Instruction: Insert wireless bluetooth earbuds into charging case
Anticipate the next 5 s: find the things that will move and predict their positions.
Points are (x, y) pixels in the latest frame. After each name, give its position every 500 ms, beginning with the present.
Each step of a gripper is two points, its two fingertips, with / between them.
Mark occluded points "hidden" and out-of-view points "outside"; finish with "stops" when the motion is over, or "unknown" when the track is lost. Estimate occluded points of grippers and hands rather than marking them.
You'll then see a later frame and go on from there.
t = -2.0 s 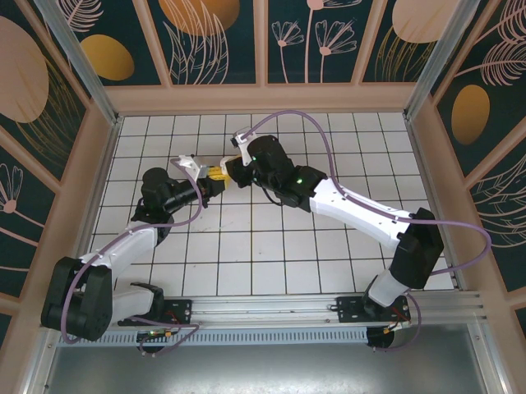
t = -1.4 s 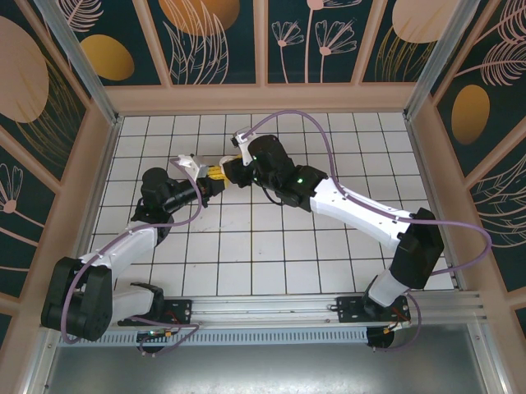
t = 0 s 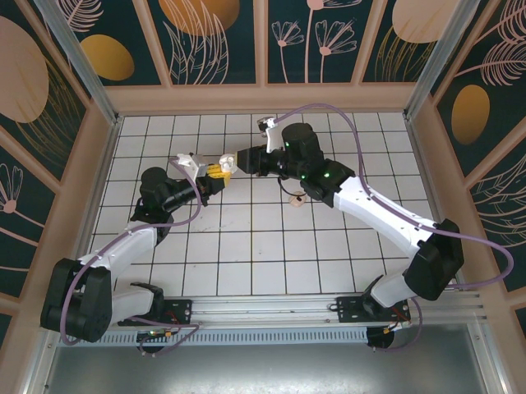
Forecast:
robot's right gripper: (236, 154)/(244, 151) (234, 154)/(240, 151) (232, 154)/(238, 152) (231, 155)/(237, 153) (231, 157)/(235, 156) (231, 159)/(234, 158) (230, 163)/(234, 161) (230, 163)/(236, 160) (230, 154)/(237, 150) (225, 151)/(232, 147) (227, 155)/(232, 152)

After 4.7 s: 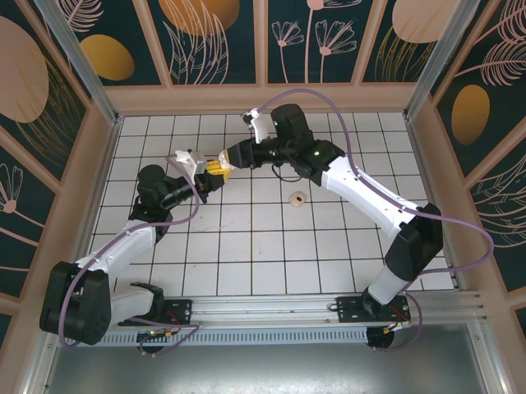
white round charging case: (227, 159) (227, 159) (227, 160) (227, 160) (224, 157) (227, 158) (233, 161) (235, 160) (242, 163) (260, 180) (267, 191)
robot's left gripper: (227, 165)/(229, 167) (227, 165)/(229, 167) (227, 165)/(229, 167) (227, 165)/(228, 167) (222, 160)/(224, 162) (226, 165)/(228, 167) (233, 166)/(234, 169) (233, 164)/(234, 167) (240, 163)/(241, 165) (261, 188)/(263, 187) (271, 196)/(273, 195)
robot's right gripper: (225, 153)/(232, 150) (228, 155)/(231, 153) (229, 155)/(231, 154) (231, 154)/(233, 154) (233, 162)/(236, 163) (240, 147)/(250, 147) (238, 148)/(245, 146) (236, 153)/(240, 150) (277, 143)/(286, 145) (304, 173)/(315, 177) (310, 180)/(320, 184)

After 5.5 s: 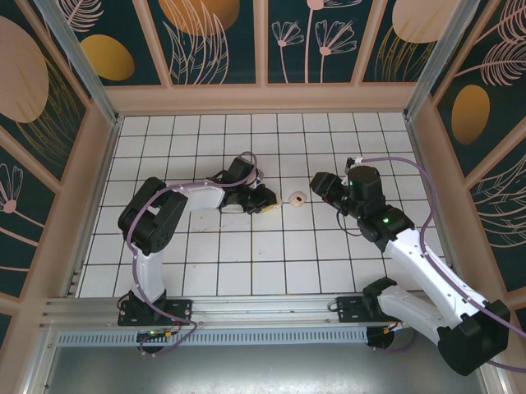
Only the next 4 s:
robot's left gripper: (275, 205)/(278, 203) (268, 210)/(277, 205) (237, 183)/(249, 177) (165, 175)/(188, 162) (128, 195)/(156, 182) (132, 193)/(160, 182) (132, 183)/(161, 173) stops
robot's right gripper: (313, 178)/(323, 183) (314, 181)/(324, 186) (319, 178)/(333, 184) (339, 170)/(368, 179) (367, 174)/(395, 184) (365, 181)/(393, 188) (357, 177)/(385, 181) stops

